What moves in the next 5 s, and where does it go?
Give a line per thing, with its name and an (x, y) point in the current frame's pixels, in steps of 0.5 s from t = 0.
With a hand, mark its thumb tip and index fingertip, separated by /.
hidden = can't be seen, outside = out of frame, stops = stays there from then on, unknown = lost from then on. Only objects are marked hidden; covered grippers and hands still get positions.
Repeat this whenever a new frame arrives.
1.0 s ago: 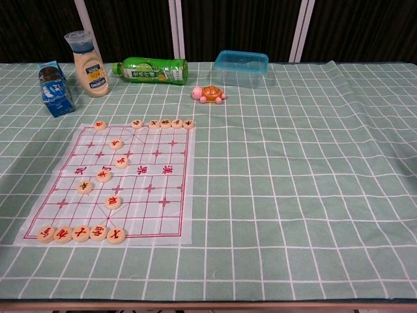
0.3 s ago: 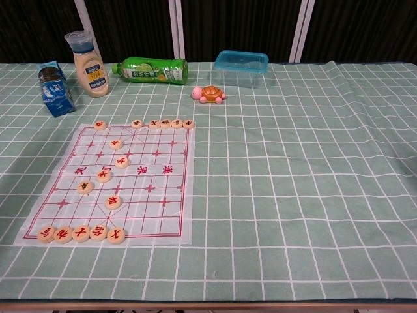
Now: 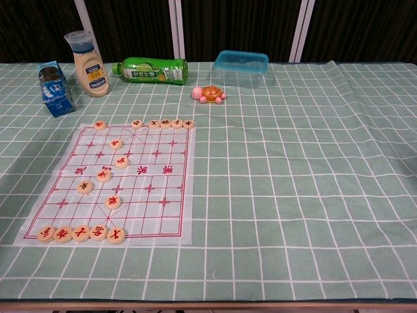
round wooden xiangqi piece with red character: (100, 125) (100, 125) (100, 125) (100, 125) (100, 125) (100, 125) (100, 125) (102, 121) (109, 103) (131, 92) (149, 103)
left robot hand with orange fingertips: outside outside (27, 108)/(36, 84) (61, 114)/(66, 95) (82, 120)/(85, 106) (92, 126)/(96, 113) (96, 128)/(100, 117) (99, 125)/(103, 116) (106, 106)/(110, 98) (128, 95)/(132, 87) (147, 106)/(150, 98)

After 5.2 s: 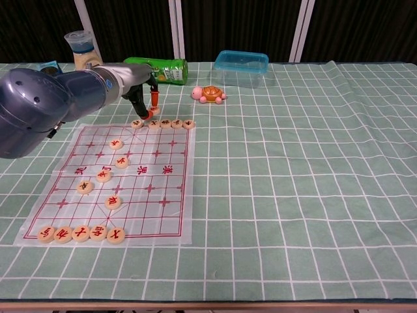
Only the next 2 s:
round wooden xiangqi piece with red character: (154, 111) (154, 119) stops
left robot hand with orange fingertips: (151, 114)/(154, 106) (152, 122)/(155, 114) (152, 124)/(156, 115) (147, 112)/(153, 85) (139, 96)/(149, 47)

